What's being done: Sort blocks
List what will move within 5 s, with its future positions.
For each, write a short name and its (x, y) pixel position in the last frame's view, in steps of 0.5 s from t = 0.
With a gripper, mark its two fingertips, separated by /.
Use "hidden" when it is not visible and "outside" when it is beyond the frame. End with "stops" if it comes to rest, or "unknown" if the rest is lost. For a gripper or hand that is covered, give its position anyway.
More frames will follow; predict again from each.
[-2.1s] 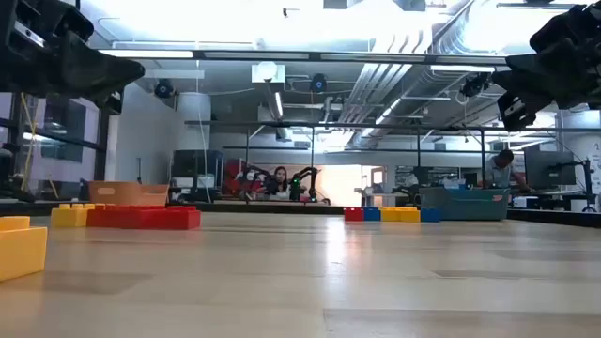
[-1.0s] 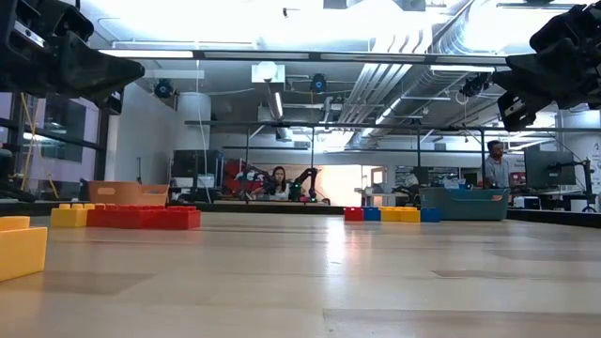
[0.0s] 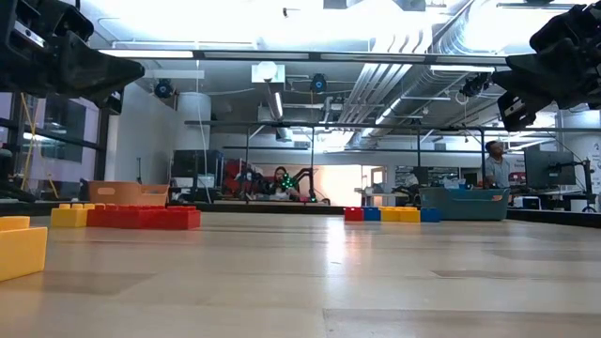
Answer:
robot's left gripper: (142, 73)/(141, 71) (143, 14)/(142, 11) (184, 48)/(184, 46) outside outside (85, 133)/(114, 115) (70, 184)/(104, 185) (72, 210)/(73, 210) (111, 197)/(111, 197) (97, 191)/(105, 191) (109, 193)/(113, 193)
robot's right gripper: (492, 81)/(492, 81) (492, 81)/(492, 81) (492, 81)/(492, 81) (477, 24)/(477, 24) (434, 12)/(434, 12) (403, 42)/(404, 44) (393, 64)/(402, 74) (392, 63)/(401, 75) (393, 64)/(402, 75) (394, 66)/(403, 76) (396, 70)/(406, 80)

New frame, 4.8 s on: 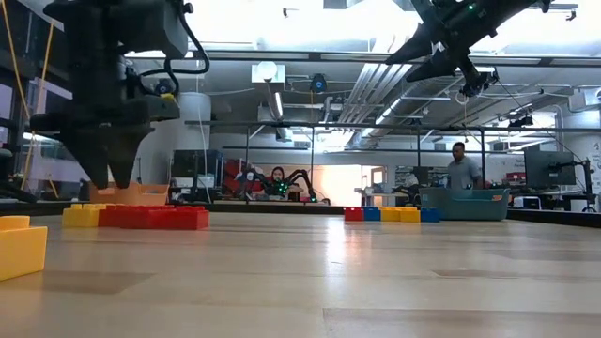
yellow building block: (89, 216) (89, 216) (86, 216) (74, 216) (74, 216) (74, 216) (79, 206) (112, 168) (135, 142) hidden hidden
robot's left gripper: (106, 190)/(124, 190) (114, 199)/(114, 199) (86, 209)/(86, 209) (93, 173)/(93, 173) (74, 192)/(94, 193) (62, 208)/(100, 215) (74, 223)/(90, 226) (148, 131)/(159, 129) (128, 148)/(137, 150) (129, 147)/(152, 152) (161, 147)/(185, 142)

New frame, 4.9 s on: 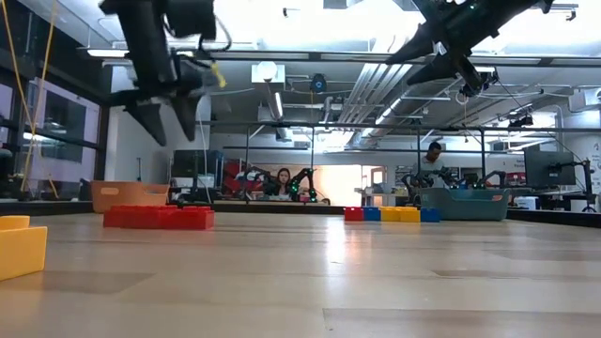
small red block: (125, 217) (125, 217) (102, 216) (82, 216) (78, 216) (78, 216) (78, 216) (78, 210) (140, 160) (155, 139) hidden
robot's left gripper: (166, 145)/(191, 141) (146, 174)/(147, 174) (127, 210)/(127, 210) (80, 183)/(80, 183) (80, 187)/(64, 187) (91, 202)/(57, 206) (103, 219)/(67, 229) (79, 230)/(61, 234) (195, 134)/(196, 136) (135, 146)/(142, 150) (132, 144)/(147, 152)

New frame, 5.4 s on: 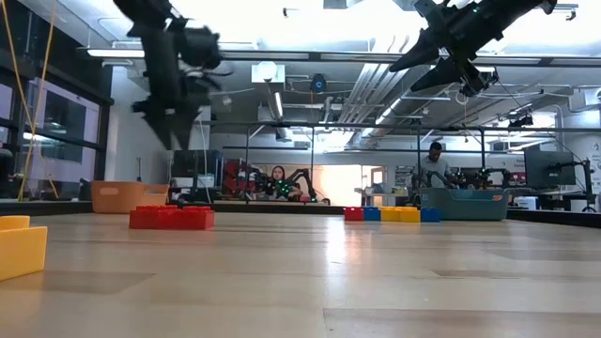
red building block: (156, 218) (156, 218) (153, 218) (149, 217) (146, 217) (149, 138) hidden hidden hidden hidden hidden
robot's left gripper: (174, 149)/(187, 150) (174, 145)/(199, 139) (153, 195)/(186, 197) (141, 223)/(174, 228) (149, 225)/(163, 227) (156, 137)/(165, 138) (120, 133)/(130, 137) (123, 135)/(151, 141) (185, 149)/(180, 145) (209, 192)/(188, 191) (199, 230)/(178, 233)

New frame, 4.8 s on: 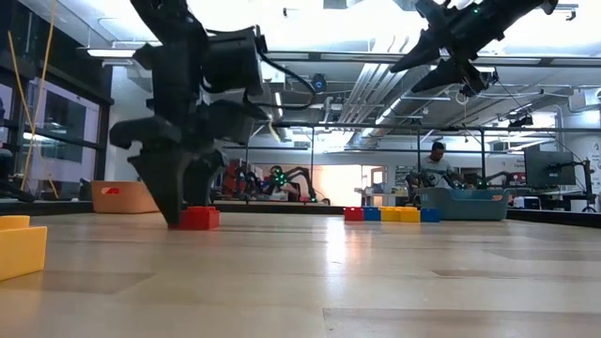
robot's left gripper: (199, 225)/(177, 227) (201, 224)/(196, 225) (167, 151)/(174, 154) (126, 150)/(141, 155) (143, 154)/(168, 159) (123, 150)/(136, 134) outside outside outside outside outside
robot's right gripper: (402, 80)/(411, 91) (403, 82)/(413, 93) (403, 82)/(413, 93) (403, 82)/(413, 93) (403, 82)/(413, 93) (403, 82)/(413, 93) (401, 76)/(409, 89) (415, 20)/(415, 22) (437, 29)/(437, 29) stops

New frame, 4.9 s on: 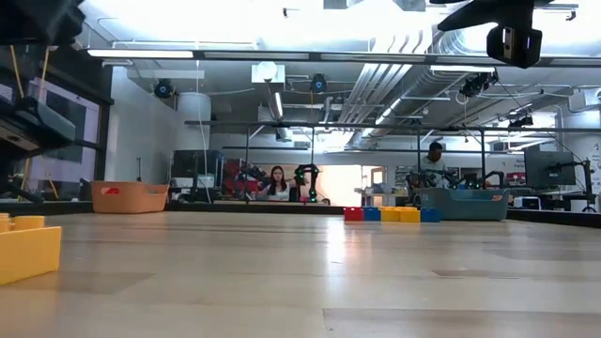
long red block: hidden (23, 222) (21, 222) (21, 222) (21, 222) (19, 222) (56, 194) (172, 97) (167, 108) (148, 145) (143, 185)
robot's left gripper: outside outside (40, 151)/(40, 151) outside/(3, 183) outside/(41, 187) outside/(41, 236) (16, 228)/(36, 228) (189, 87)/(199, 82) (155, 111)/(163, 114) (142, 146)/(151, 149) (124, 146)/(150, 155)
robot's right gripper: (439, 29)/(439, 29) (439, 29)/(439, 29) (438, 28)/(438, 28) (437, 29)/(437, 29) (437, 31)/(437, 31) (437, 31)/(437, 31) (438, 31)/(438, 31) outside outside outside (359, 31)/(359, 31)

